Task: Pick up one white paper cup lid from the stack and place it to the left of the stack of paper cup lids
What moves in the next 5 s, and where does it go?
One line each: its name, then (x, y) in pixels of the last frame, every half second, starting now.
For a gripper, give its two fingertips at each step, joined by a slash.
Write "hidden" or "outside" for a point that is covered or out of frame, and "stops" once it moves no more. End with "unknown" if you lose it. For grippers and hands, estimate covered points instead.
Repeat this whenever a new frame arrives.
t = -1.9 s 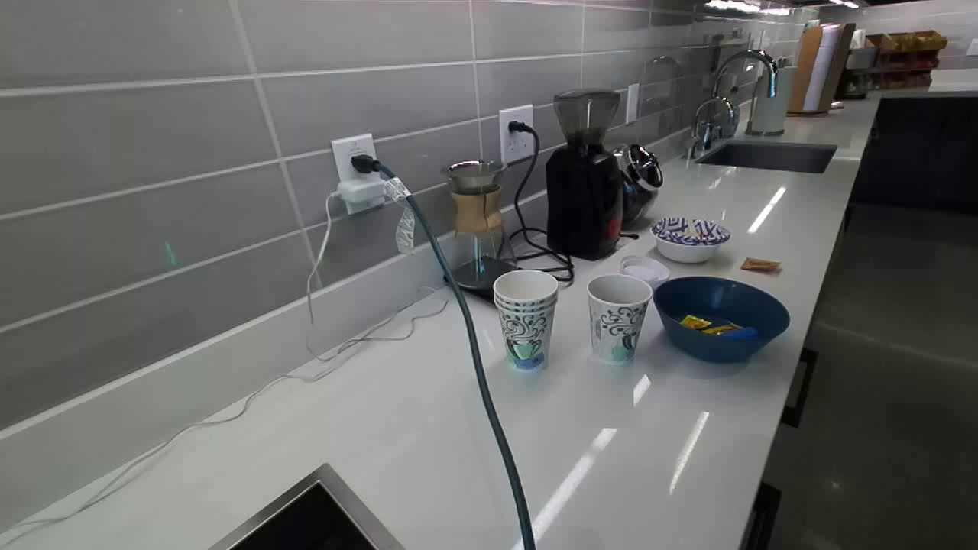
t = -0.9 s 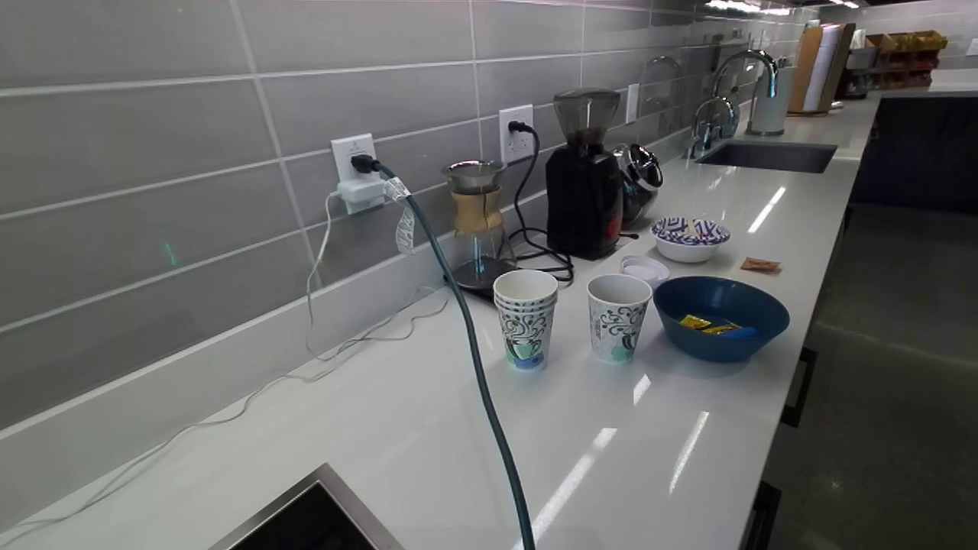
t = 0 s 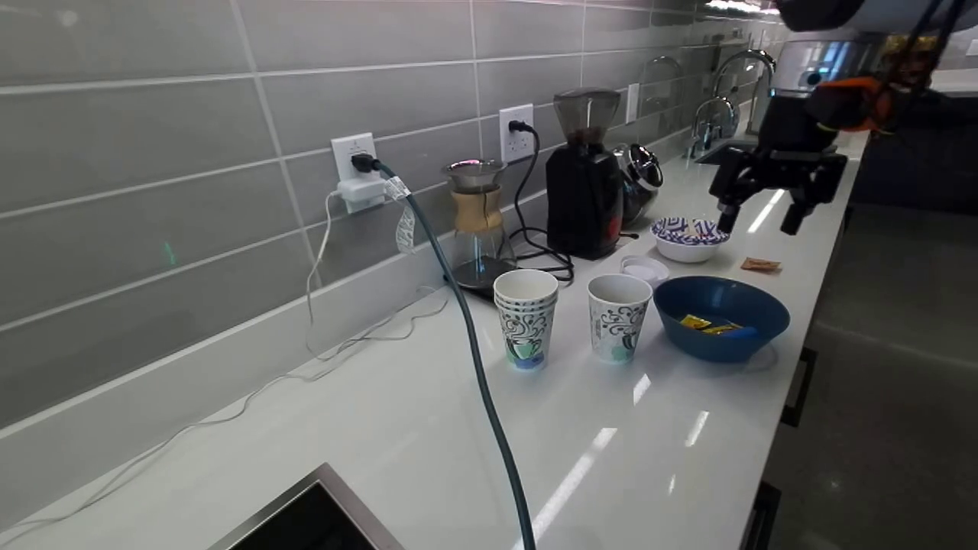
white cup lid: (643, 269) (643, 269) (643, 269) (643, 269) (643, 269) (644, 269) (645, 269) (644, 261) (642, 254) (650, 228) (679, 200)
gripper: (788, 232)/(728, 232) (709, 247)/(655, 245) (675, 258)/(630, 255) (650, 265)/(628, 263) (637, 268)/(621, 267) (632, 270)/(623, 270) (628, 270)/(624, 270) (624, 264)/(622, 264) (621, 254)/(621, 254) (628, 220)/(628, 220) (666, 182)/(666, 182)

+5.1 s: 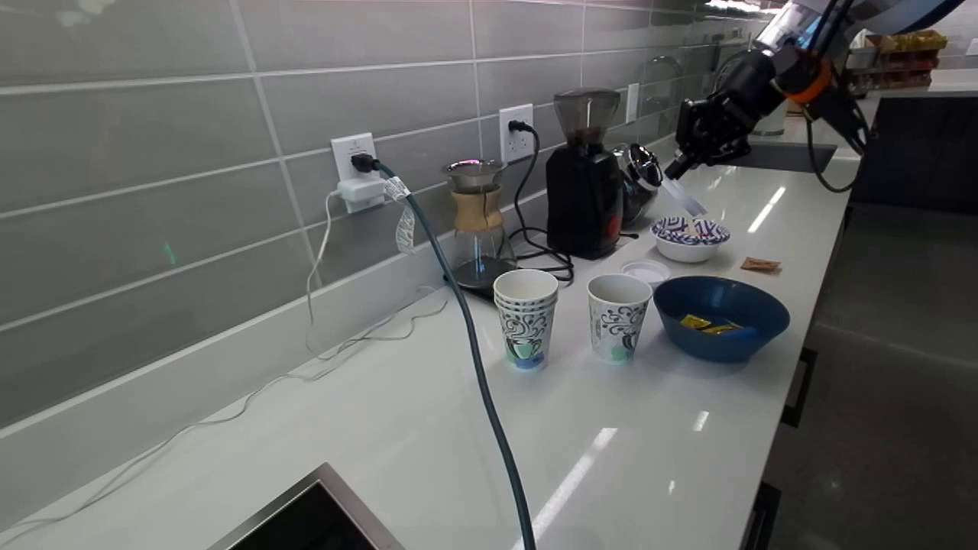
white cup lid: (683, 197) (709, 226) (706, 240) (696, 253) (651, 247) (622, 253) (610, 272) (608, 287) (608, 290) (606, 295) (605, 301)
gripper: (673, 180)/(672, 180) (705, 201)/(705, 201) (707, 212)/(707, 212) (699, 233)/(699, 232) (657, 233)/(657, 233) (629, 240)/(629, 239) (616, 261)/(616, 260) (618, 279)/(618, 278) stops

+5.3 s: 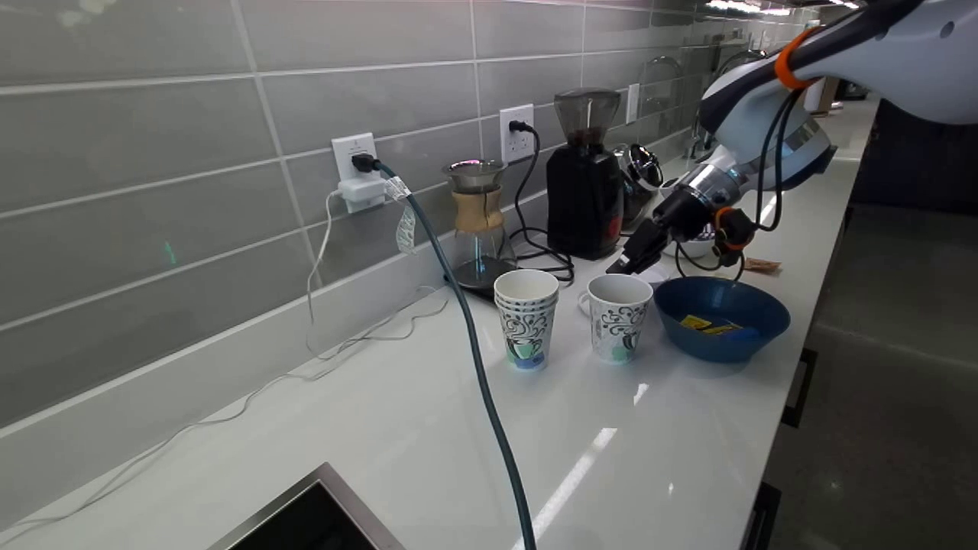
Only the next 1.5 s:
gripper: (614, 285)/(612, 280) (618, 280)/(613, 266) (630, 267)/(617, 248) (635, 266)/(618, 249)

